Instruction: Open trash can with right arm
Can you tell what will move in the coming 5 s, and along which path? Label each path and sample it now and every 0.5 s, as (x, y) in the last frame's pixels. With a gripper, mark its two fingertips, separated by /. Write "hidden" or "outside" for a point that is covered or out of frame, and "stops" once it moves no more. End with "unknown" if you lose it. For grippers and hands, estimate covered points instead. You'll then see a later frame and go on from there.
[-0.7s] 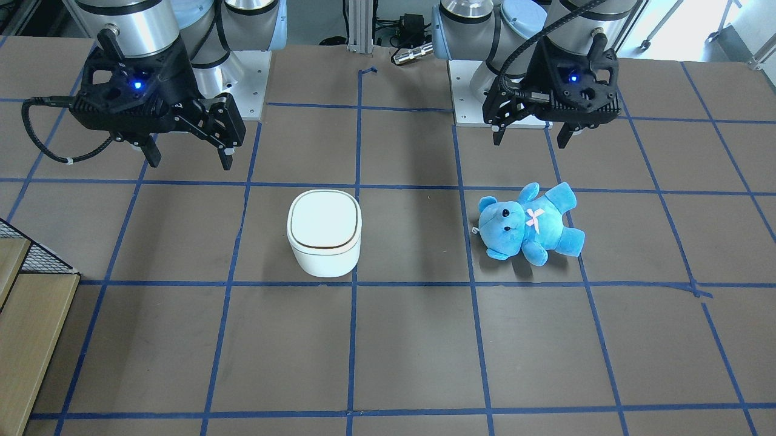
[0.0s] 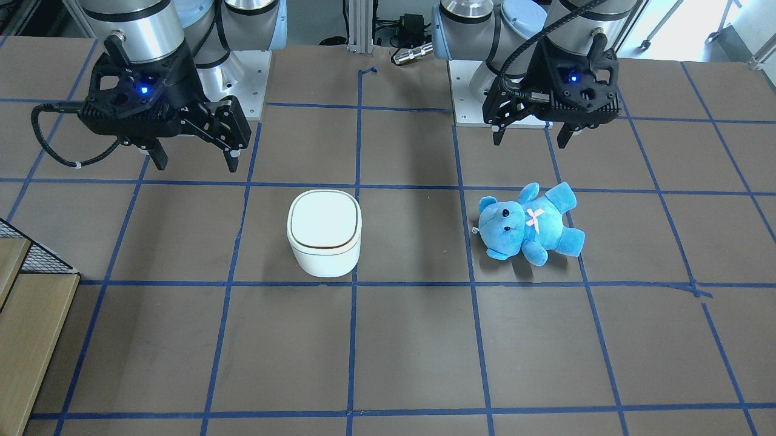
left gripper: (161, 168)/(233, 171) (169, 169)/(235, 171) (177, 170)/(238, 171) (218, 183)/(258, 184) (258, 197)/(278, 197) (280, 207)/(289, 207) (284, 214)/(293, 214) (287, 221)/(296, 221) (289, 223)/(297, 223) (286, 218)/(294, 218) (259, 204)/(268, 204)

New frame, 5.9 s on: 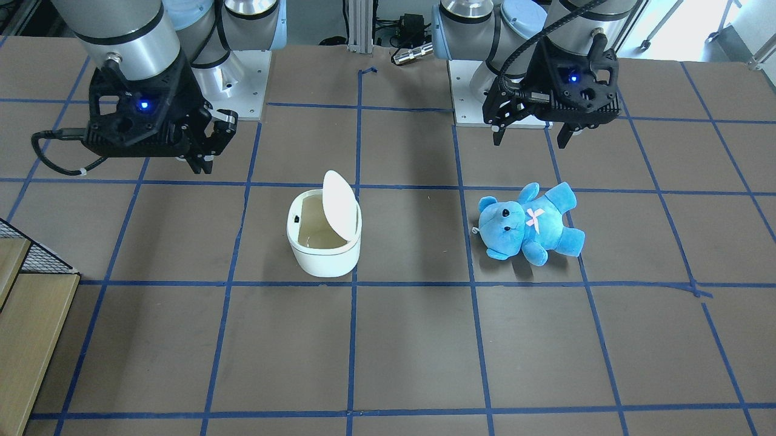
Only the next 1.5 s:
left gripper: (196, 173)/(207, 173) (171, 180)/(211, 179) (147, 187)/(214, 185) (133, 190)/(216, 188)

